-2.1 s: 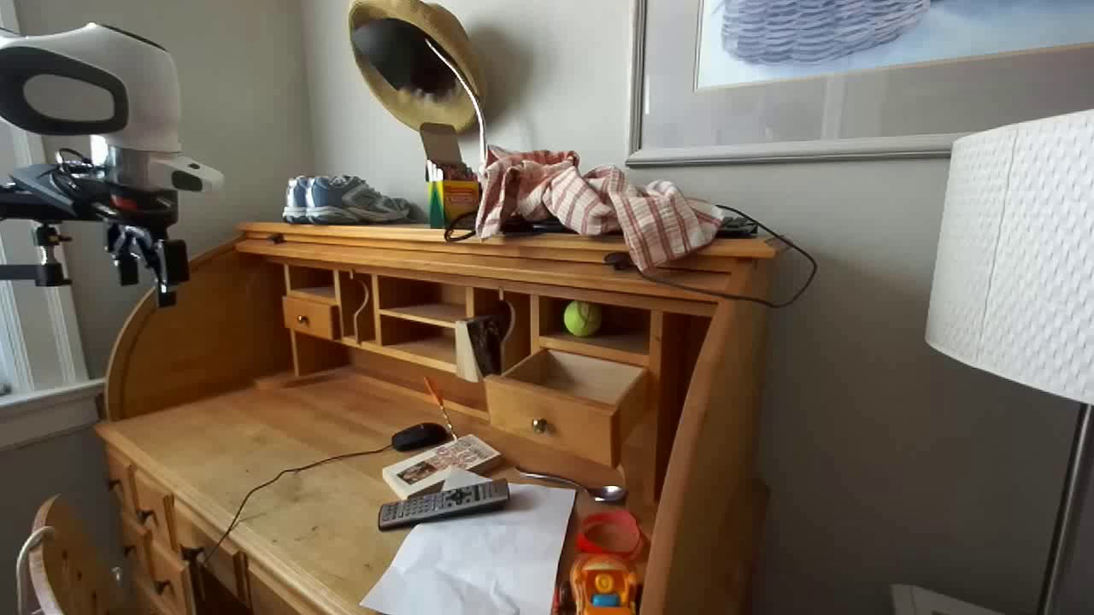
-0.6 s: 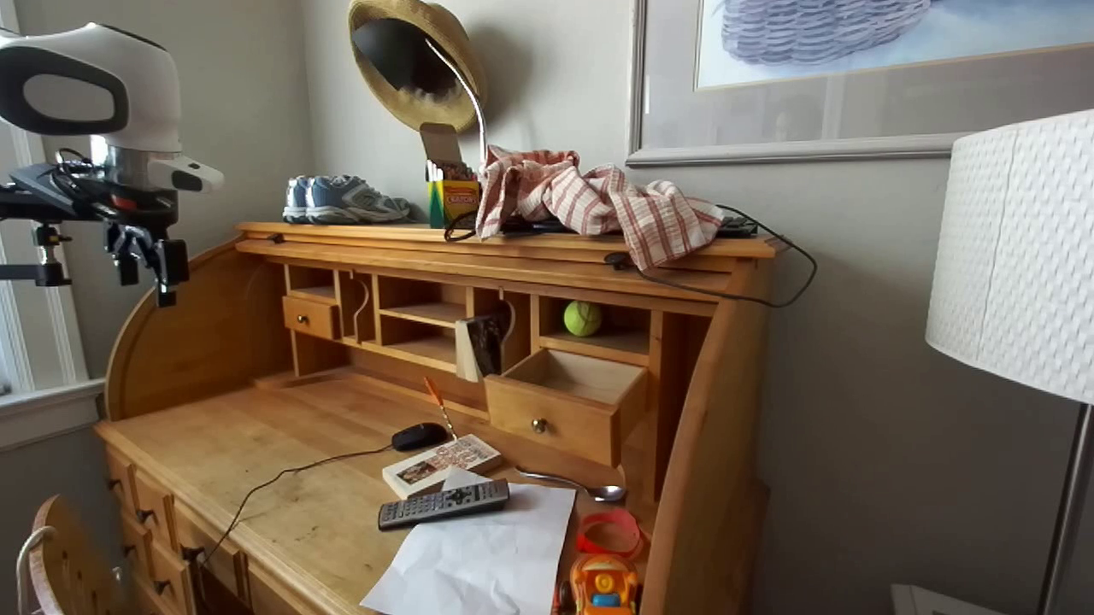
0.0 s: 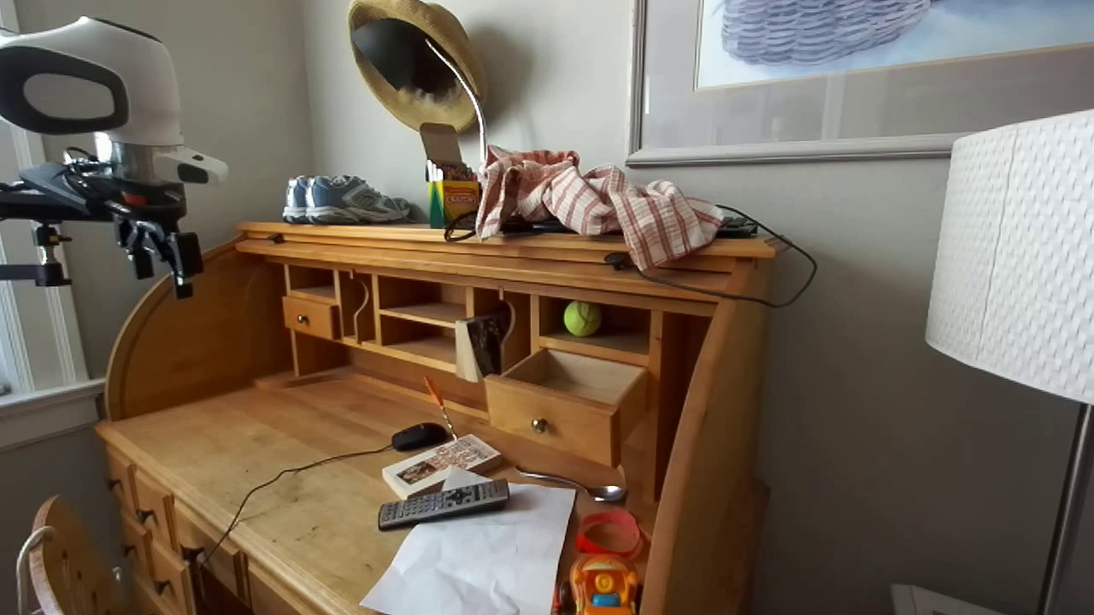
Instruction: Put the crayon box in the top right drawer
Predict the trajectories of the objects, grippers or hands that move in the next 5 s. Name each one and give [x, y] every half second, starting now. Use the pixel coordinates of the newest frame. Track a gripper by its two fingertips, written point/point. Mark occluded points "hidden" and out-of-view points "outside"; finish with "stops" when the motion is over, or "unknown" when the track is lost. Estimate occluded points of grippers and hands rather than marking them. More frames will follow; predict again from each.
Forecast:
gripper: [186, 297]/[148, 279] [285, 236]/[243, 238] [376, 194]/[336, 206] [395, 170]/[359, 183] [385, 164]/[352, 176] [404, 156]/[383, 165] [425, 143]/[407, 154] [444, 172]/[424, 178] [449, 182]/[428, 185] [459, 182]/[436, 185] [465, 192]/[448, 193]

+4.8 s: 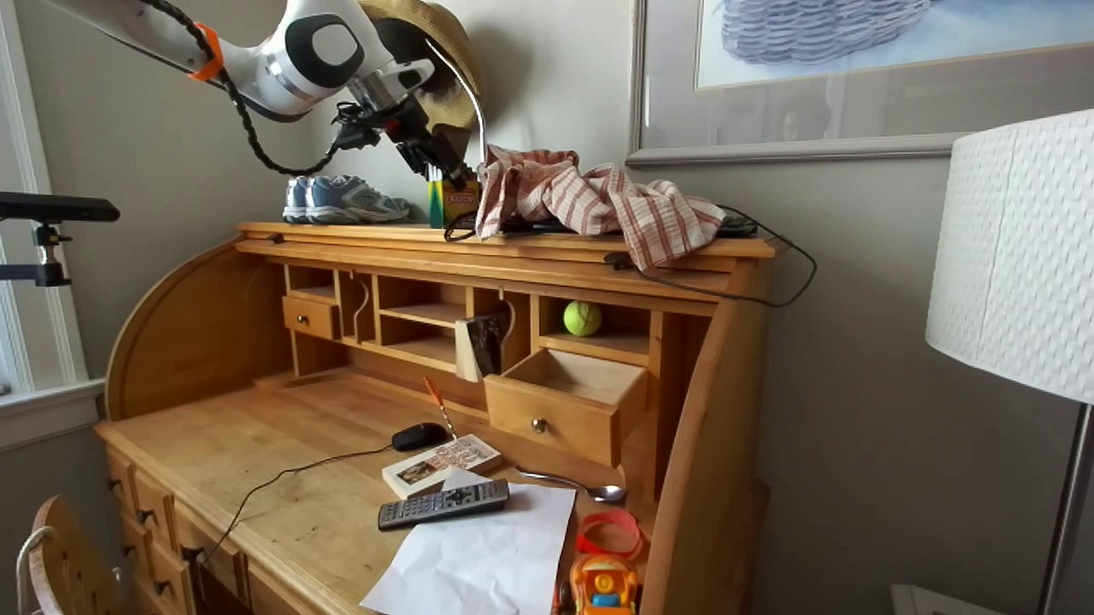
yellow and green crayon box: [451, 193] [453, 193] [424, 169] [386, 153] [359, 161] [350, 182] [354, 198] [372, 211] [384, 223] [387, 237] [398, 255]
gripper: [463, 189]/[442, 190] [465, 192]/[451, 193] [442, 165]/[427, 167] [396, 147]/[378, 151] [366, 149]/[350, 156] [360, 176]/[349, 189] [367, 179]/[354, 193] [392, 197]/[368, 216] [401, 212]/[374, 233] [402, 216]/[374, 236] [414, 238]/[389, 263]

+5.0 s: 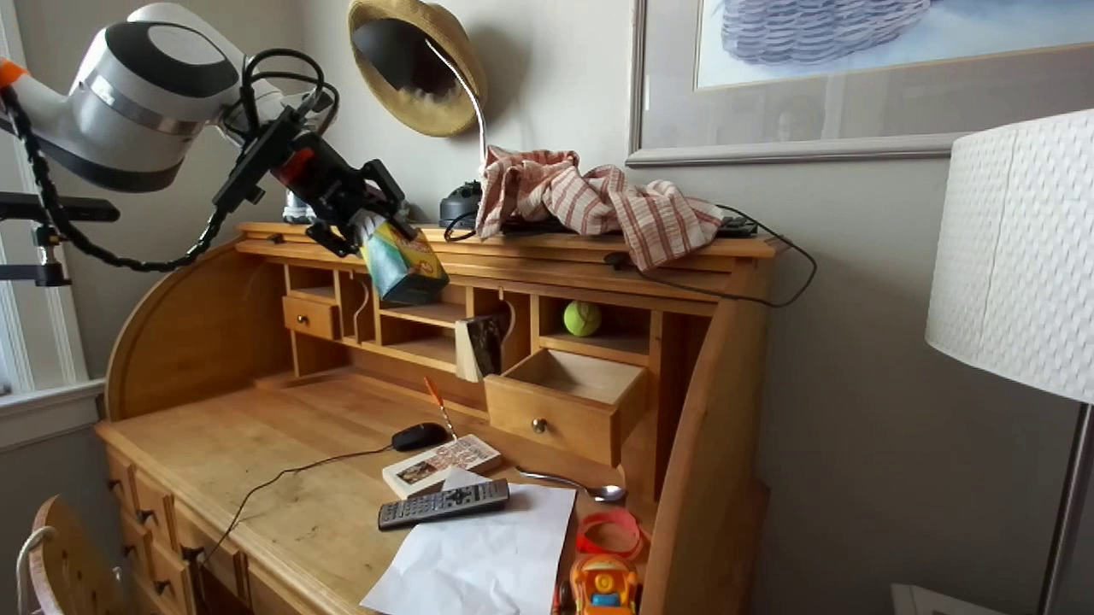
yellow and green crayon box: [398, 255] [415, 264] [428, 291] [435, 280] [440, 279] [447, 282] [474, 312] [495, 336] [507, 335] [528, 319] [555, 342]
gripper: [414, 238]/[389, 263] [431, 243]/[409, 271] [444, 275]/[421, 301] [442, 261]/[420, 289] [451, 257]/[430, 286] [450, 259]/[428, 286] [484, 289]/[463, 317] [513, 329]/[492, 355] [514, 311]/[494, 337] [534, 296]/[515, 324] [562, 321]/[540, 346]

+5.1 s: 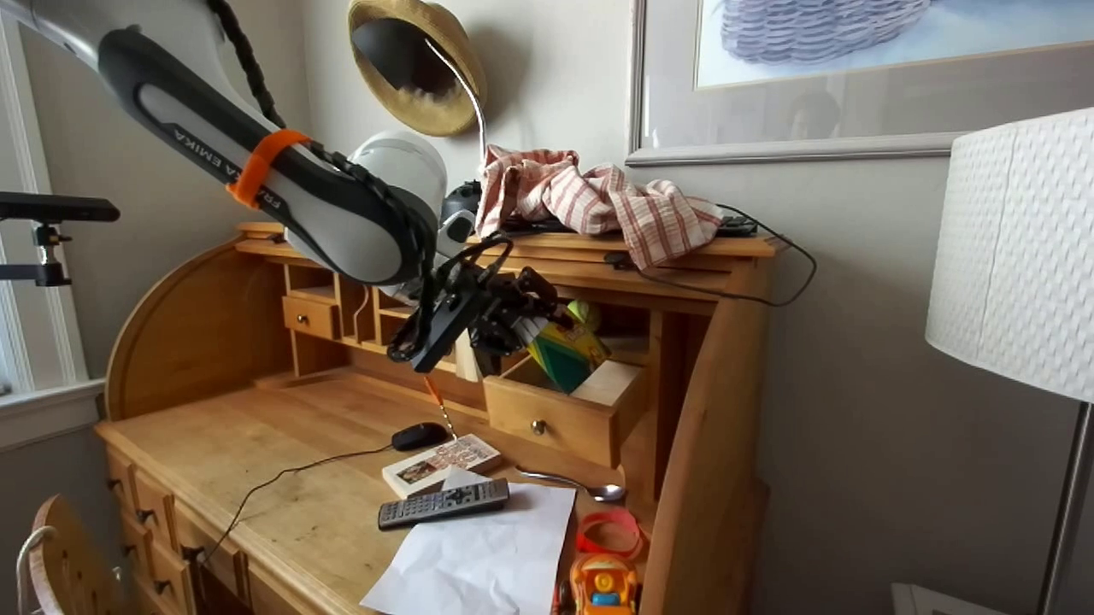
yellow and green crayon box: [562, 349] [578, 358] [585, 366] stops
gripper: [570, 325]/[547, 349] [589, 340]/[563, 362] [596, 339]/[561, 368] [591, 315]/[551, 349] [577, 346]/[536, 367] [567, 340]/[531, 353] [579, 351]/[547, 356] [576, 350]/[544, 349] [573, 362]/[542, 358] [592, 362]/[561, 356] [593, 386]/[563, 374]

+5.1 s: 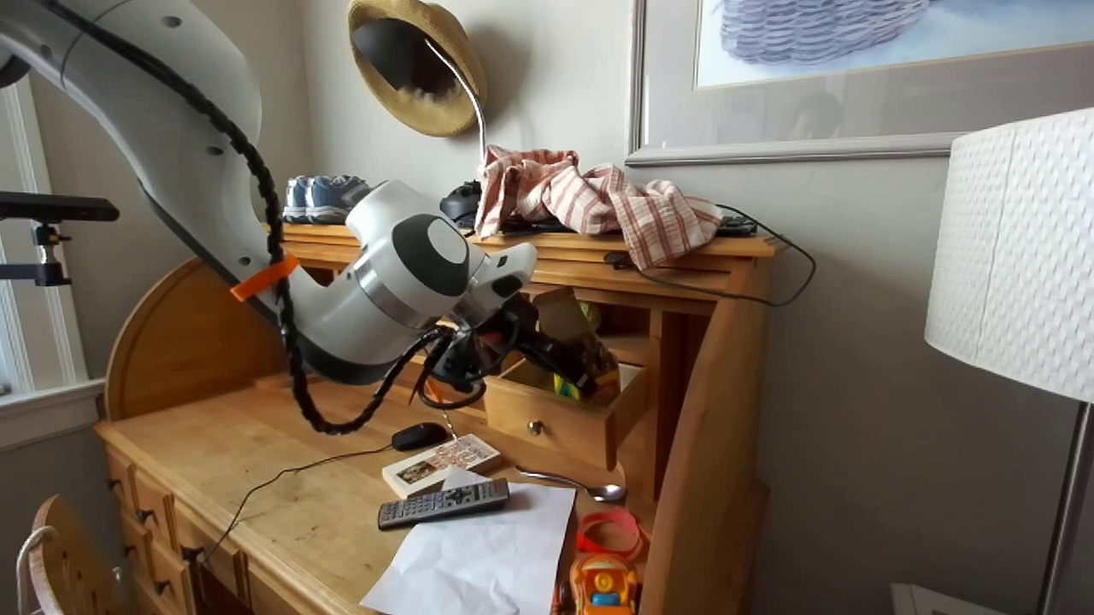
gripper: [593, 390]/[565, 378] [601, 376]/[578, 372] [600, 368]/[573, 374] [592, 343]/[566, 361] [589, 349]/[563, 374] [586, 349]/[561, 378] [589, 345]/[565, 375] [598, 331]/[575, 363] [601, 329]/[579, 362] [605, 315]/[572, 367] [604, 319]/[566, 367]

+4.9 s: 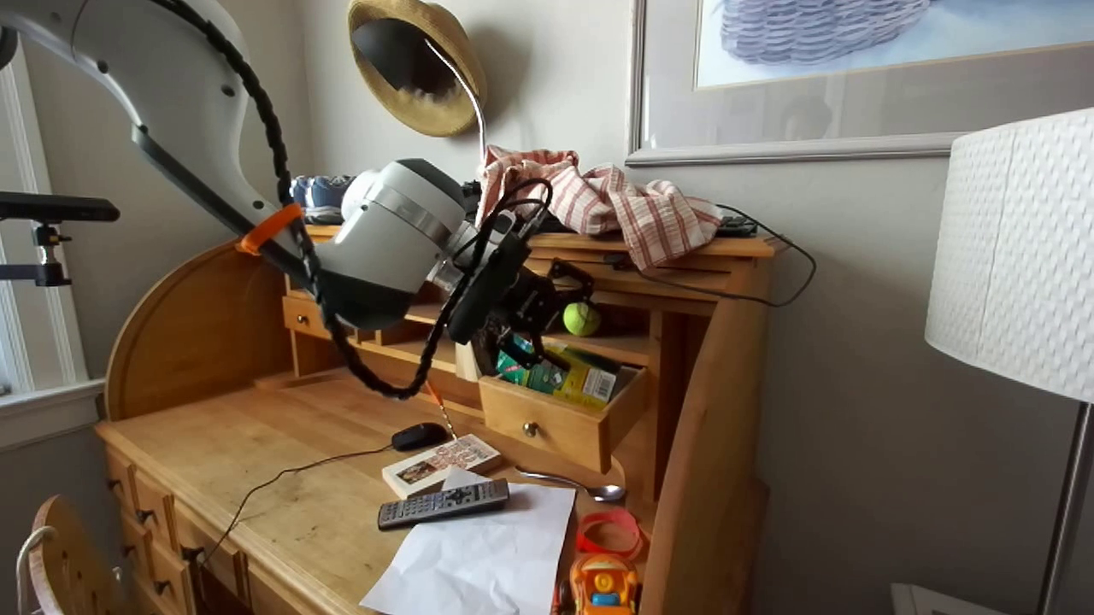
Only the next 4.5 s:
gripper: [606, 316]/[570, 365] [561, 341]/[516, 372] [518, 315]/[478, 333] [496, 339]/[482, 341] [494, 354]/[493, 354] [522, 370]/[521, 370] [543, 367]/[543, 366] [530, 362]/[530, 362] [506, 355]/[505, 355] [484, 364]/[483, 364]

